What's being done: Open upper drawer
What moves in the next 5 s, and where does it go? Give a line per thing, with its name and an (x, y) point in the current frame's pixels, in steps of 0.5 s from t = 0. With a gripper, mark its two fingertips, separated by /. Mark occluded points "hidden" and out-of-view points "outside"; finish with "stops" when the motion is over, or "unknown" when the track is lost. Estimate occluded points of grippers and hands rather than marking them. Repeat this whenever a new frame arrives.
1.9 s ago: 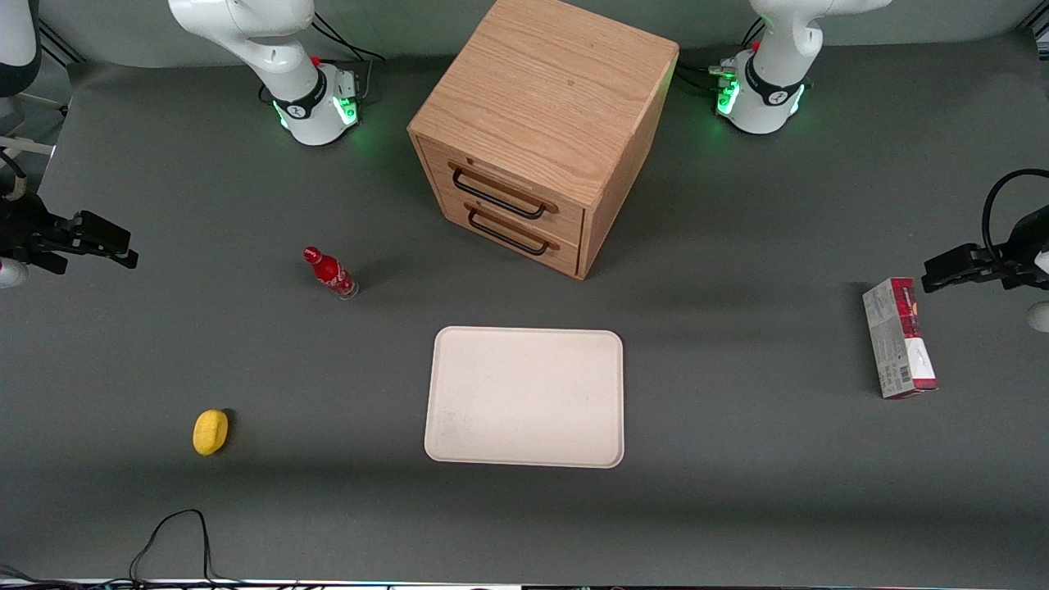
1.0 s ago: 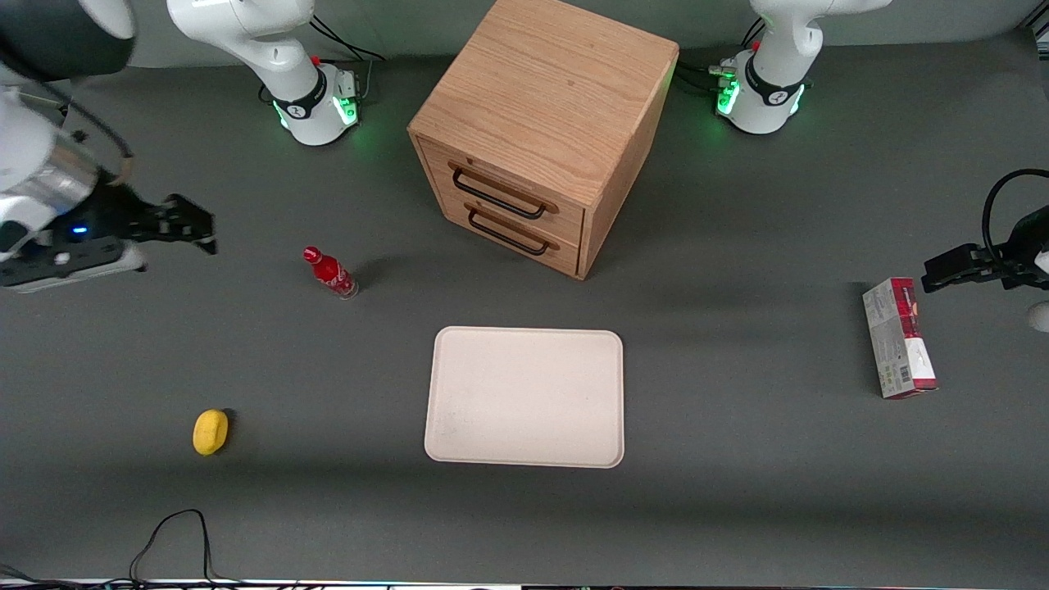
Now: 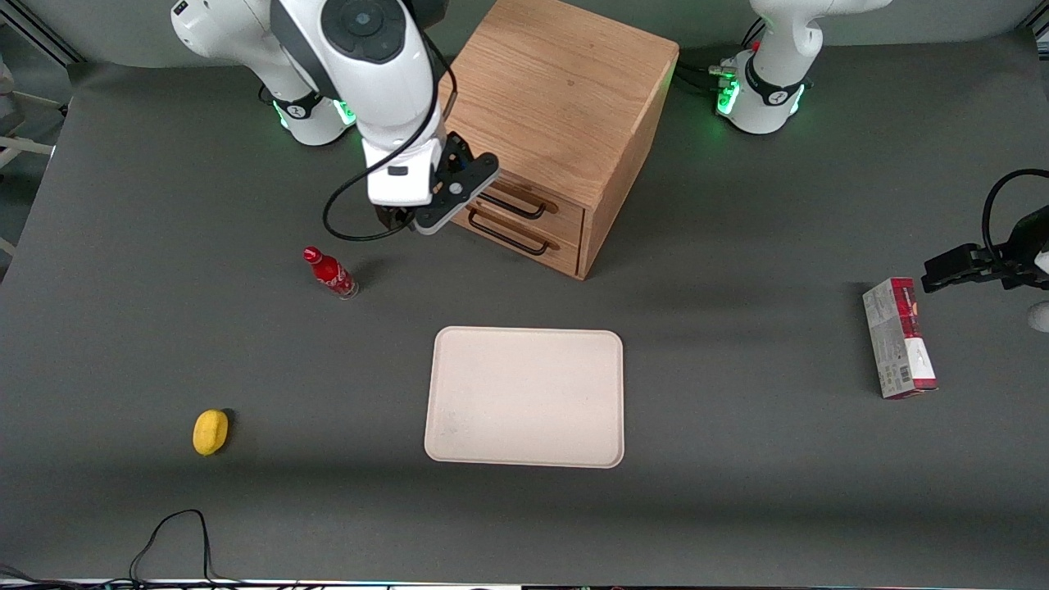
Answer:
gripper: (412, 224)/(455, 186) (448, 204)/(484, 162) (455, 210)/(484, 161) (460, 226)/(487, 178) (465, 239)/(492, 194) (470, 245)/(496, 201) (470, 245)/(497, 201) (474, 248)/(496, 202) (479, 256)/(497, 209) (480, 264)/(498, 218) (473, 257)/(492, 209)

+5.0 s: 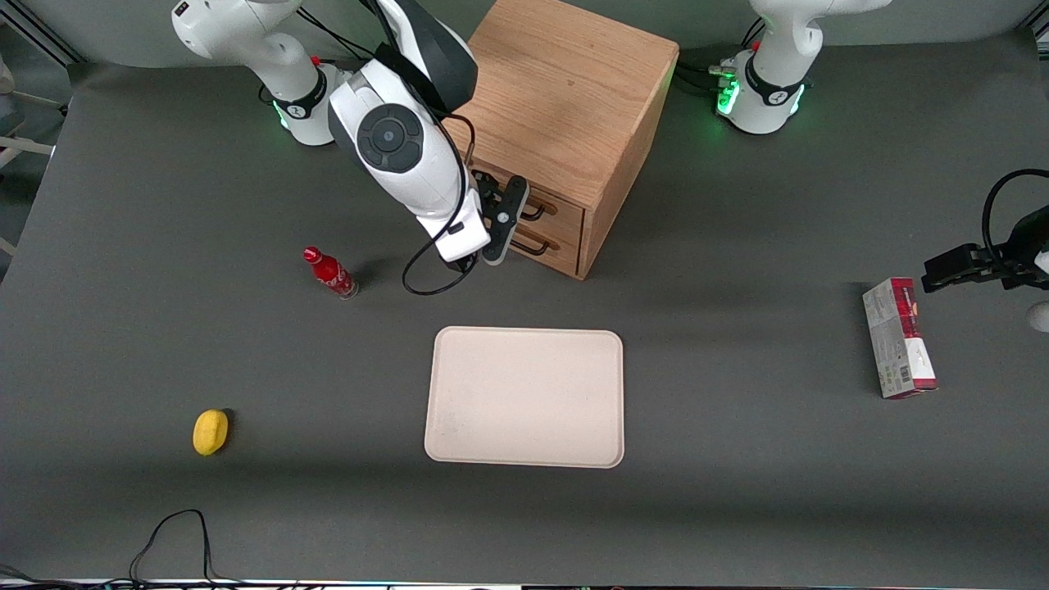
wooden upper drawer with black handle: (534, 141) (534, 141) (534, 141) (534, 141) (534, 141) (534, 141) (522, 161) (508, 184) (494, 207) (480, 227) (469, 244)
gripper: (473, 258)/(492, 210) (476, 255)/(495, 207) (476, 258)/(495, 211) (478, 252)/(498, 204) (484, 241)/(502, 192) (479, 249)/(499, 203) (452, 276)/(477, 231) (435, 299)/(463, 256) (423, 323)/(453, 279) (403, 347)/(435, 304) (388, 367)/(420, 325)

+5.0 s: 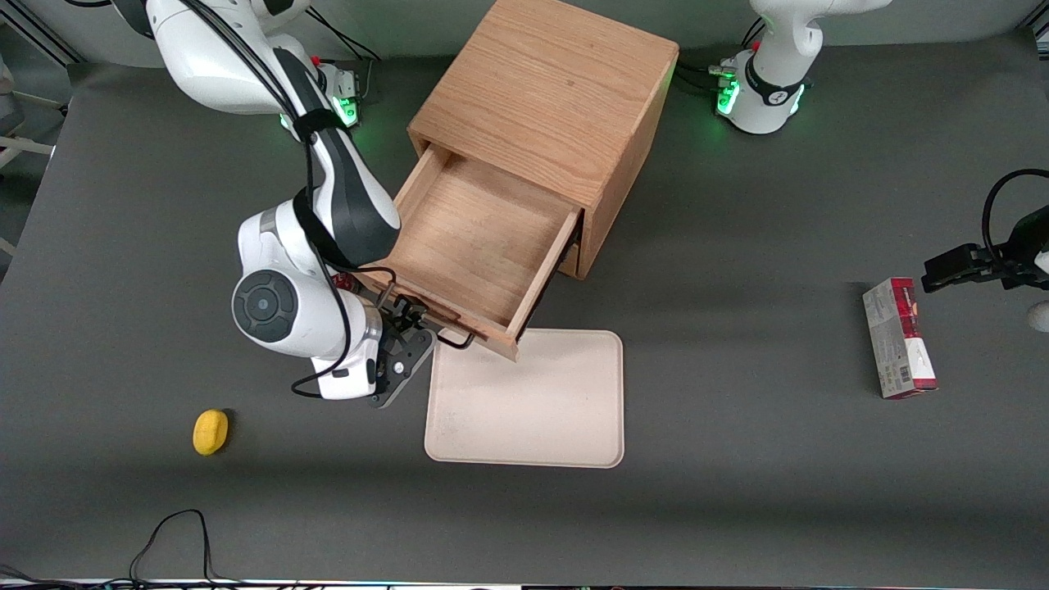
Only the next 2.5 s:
gripper: (388, 366)/(421, 324) (385, 365)/(419, 321) (333, 353)/(379, 310) (208, 329)/(274, 305) (97, 325)/(165, 317) (78, 293)/(139, 287)

